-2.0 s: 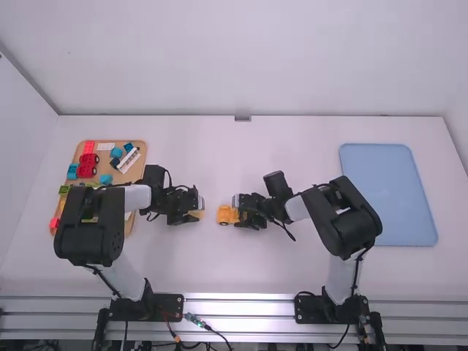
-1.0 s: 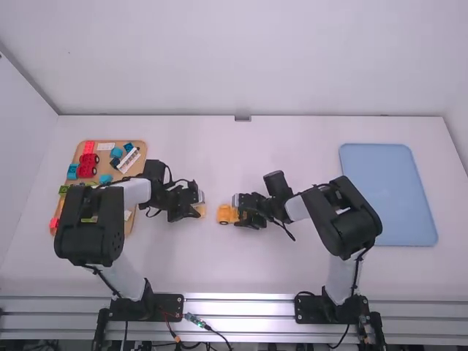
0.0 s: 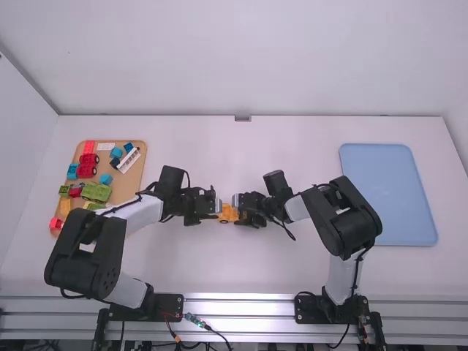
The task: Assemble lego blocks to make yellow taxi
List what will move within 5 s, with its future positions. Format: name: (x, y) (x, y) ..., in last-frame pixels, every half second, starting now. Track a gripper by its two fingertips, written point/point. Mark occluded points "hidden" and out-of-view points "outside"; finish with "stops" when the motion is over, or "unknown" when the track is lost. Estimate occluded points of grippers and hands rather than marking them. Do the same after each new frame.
yellow curved lego block: (215, 211) (216, 210) (217, 208) (219, 212) (221, 214) (222, 212) (222, 214) stops
robot's left gripper: (217, 208)/(217, 214) (219, 207)/(219, 213) (219, 206)/(219, 212) (220, 208)/(220, 214) (224, 211)/(223, 217) stops

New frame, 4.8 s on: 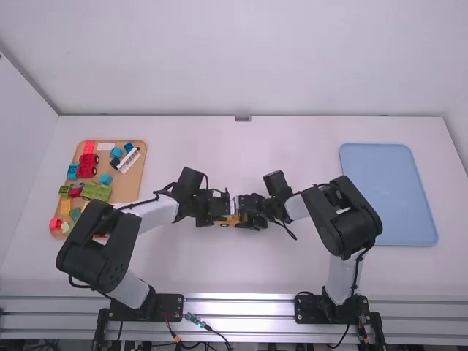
robot's left gripper: (225, 210)/(226, 217) (225, 209)/(226, 219) (225, 200)/(225, 228) (219, 196)/(219, 225) (222, 201)/(222, 212) (224, 206)/(224, 206) (228, 212)/(228, 212) (228, 211)/(228, 211) (229, 213)/(229, 213) (230, 209)/(230, 209) (190, 175)/(200, 194)

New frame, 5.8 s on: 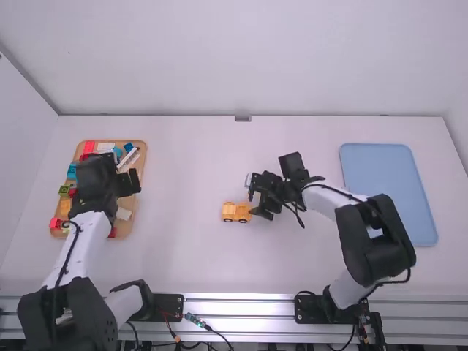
green lego truck bed: hidden hidden (96, 214) (96, 214) (96, 214) (96, 214) (98, 218) (98, 218) (95, 225) stops
dark red lego brick: (105, 232) (105, 232) (105, 232) (105, 232) (105, 232) (105, 232) (118, 228) stops
robot's left gripper: (100, 180)/(132, 174) (62, 198)/(91, 179) (66, 192)/(89, 179) (69, 196)/(86, 188) (70, 205)/(89, 197) (72, 204)/(91, 199) (78, 208)/(95, 204) (82, 203)/(99, 201) (87, 210)/(102, 209) stops
robot's right gripper: (250, 209)/(256, 182) (256, 180)/(274, 158) stops

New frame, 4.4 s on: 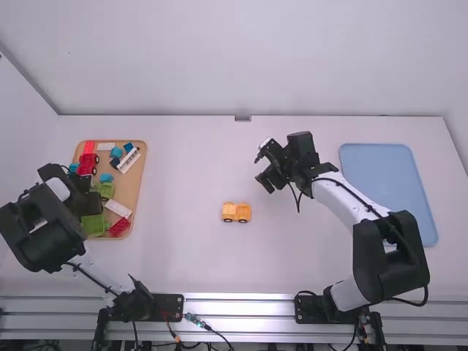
yellow square lego block: hidden hidden hidden hidden hidden hidden hidden hidden (224, 173) (234, 181) (252, 195)
robot's left gripper: (87, 211)/(102, 209) (87, 210)/(103, 208) (86, 208)/(103, 206) (90, 211)/(103, 209) (90, 213)/(99, 212) (92, 212)/(100, 211) (86, 197)/(94, 195) (132, 167)/(139, 169) (201, 168)/(205, 174) (237, 180)/(239, 189) (263, 205)/(262, 213)
robot's right gripper: (257, 178)/(276, 156) (257, 178)/(276, 156) (257, 178)/(276, 156) (257, 178)/(276, 156) (261, 176)/(280, 155) (260, 176)/(279, 155) (260, 174)/(279, 153) (272, 168)/(294, 150) (296, 168)/(321, 157) (308, 173)/(337, 164) (314, 184)/(345, 178)

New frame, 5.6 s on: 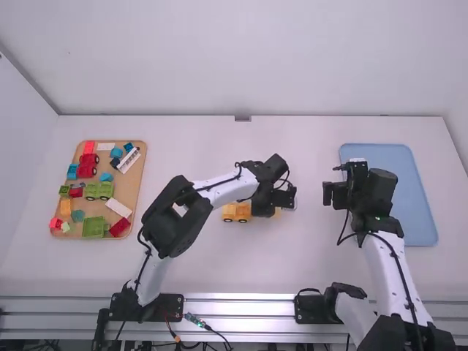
robot's left gripper: (269, 207)/(269, 215) (268, 208)/(268, 215) (268, 199)/(268, 225) (266, 188)/(265, 216) (234, 175)/(234, 204) (237, 196)/(232, 225) (230, 192)/(231, 221) (229, 198)/(230, 227) stops
robot's right gripper: (324, 183)/(356, 180) (322, 183)/(353, 179) (321, 183)/(353, 179) (317, 183)/(347, 174) (285, 199)/(301, 175) (264, 212)/(273, 186) (265, 219)/(270, 192) (267, 222)/(269, 195) (266, 221)/(269, 195) (266, 218)/(266, 191) (266, 217)/(267, 199)

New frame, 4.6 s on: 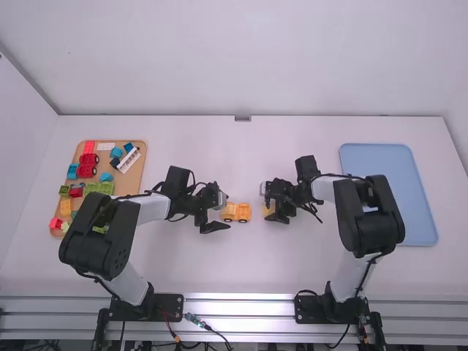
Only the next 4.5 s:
yellow square lego block: (268, 211) (269, 211) (269, 210) (270, 210) (267, 209) (261, 206) (251, 206) (244, 206) stops
robot's right gripper: (266, 218)/(266, 193) (266, 217)/(267, 199) (267, 215)/(267, 202) (267, 212)/(267, 206) (266, 209)/(266, 202) (263, 208)/(263, 201) (250, 210)/(249, 203) (245, 212)/(245, 204) stops

